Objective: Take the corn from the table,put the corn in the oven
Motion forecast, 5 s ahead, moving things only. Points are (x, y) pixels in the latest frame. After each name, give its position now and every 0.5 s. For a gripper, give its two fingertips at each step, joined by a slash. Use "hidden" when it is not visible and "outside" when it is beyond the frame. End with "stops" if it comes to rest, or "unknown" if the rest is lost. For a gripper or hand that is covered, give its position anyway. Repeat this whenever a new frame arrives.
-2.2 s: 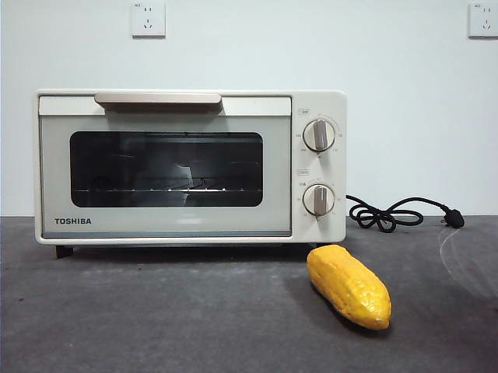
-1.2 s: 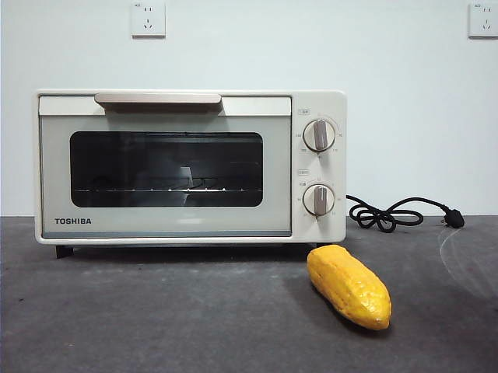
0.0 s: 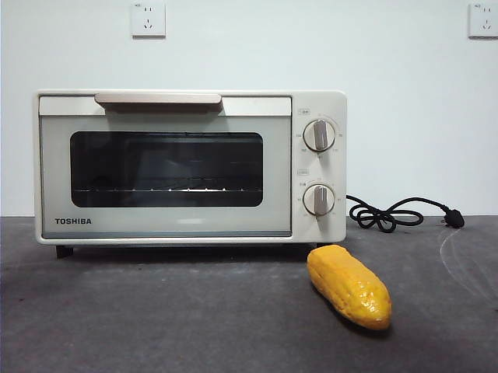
yellow corn: (349, 287) (349, 287) (349, 287) (349, 287) (351, 287) (332, 202) (296, 54) (293, 2) (305, 2) hidden hidden
oven door with glass window: (166, 166) (166, 166) (166, 166) (166, 166) (166, 166) (166, 166) (166, 166) (166, 166) (166, 166) (163, 166) (156, 180)
left gripper: outside outside outside (31, 45)/(40, 42) (27, 48)/(38, 46) (54, 45)/(64, 42) (104, 62)/(112, 58) (133, 88)/(140, 85) (148, 91)/(155, 88) (147, 98)/(155, 95) (100, 126)/(109, 124)
right gripper: outside outside (363, 25)/(416, 53) (291, 154)/(370, 182) (307, 267)/(372, 264) (309, 210)/(351, 195) (282, 97)/(322, 82) outside outside outside outside

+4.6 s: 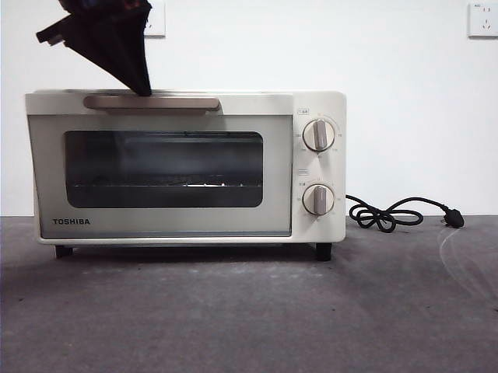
yellow corn: hidden hidden hidden (136, 33) (104, 75) (135, 139) (153, 164) (157, 178) (153, 180) stops
oven door with glass window: (162, 166) (154, 184) (153, 242) (153, 256) stops
left gripper: (144, 99)/(152, 96) (87, 134)/(97, 132) outside outside outside outside outside outside outside outside outside
right gripper: outside outside outside (121, 38)/(154, 33) (96, 95)/(124, 78) (133, 159)/(151, 135) (152, 182)/(167, 154) (154, 194)/(172, 160) (144, 200)/(178, 151) (140, 202)/(182, 147) (124, 175)/(166, 119)

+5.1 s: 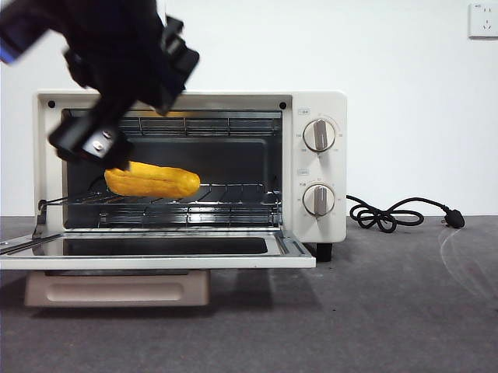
yellow corn: (152, 180) (152, 180) (152, 180) (152, 180) (152, 180) (152, 180) (152, 180) (152, 180) (152, 180) (153, 179) (163, 166)
oven door with glass window: (153, 256) (153, 256) (153, 256) (153, 256) (153, 256) (153, 256) (153, 256) (153, 256) (153, 256) (155, 255) (161, 196)
left gripper: outside outside outside outside outside (3, 41)/(10, 34) outside outside (5, 246)/(12, 242) outside (0, 219)/(5, 214)
right gripper: (121, 169)/(163, 113) (114, 118)/(155, 68) outside outside outside outside outside outside outside outside outside

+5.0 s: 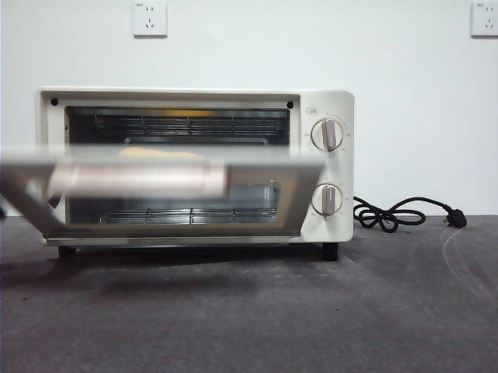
yellow corn: (163, 166) (168, 172) stops
oven door with glass window: (161, 193) (167, 171) (168, 166) stops
left gripper: (0, 219)/(5, 214) (6, 61)/(13, 57) outside outside outside outside outside outside outside outside outside

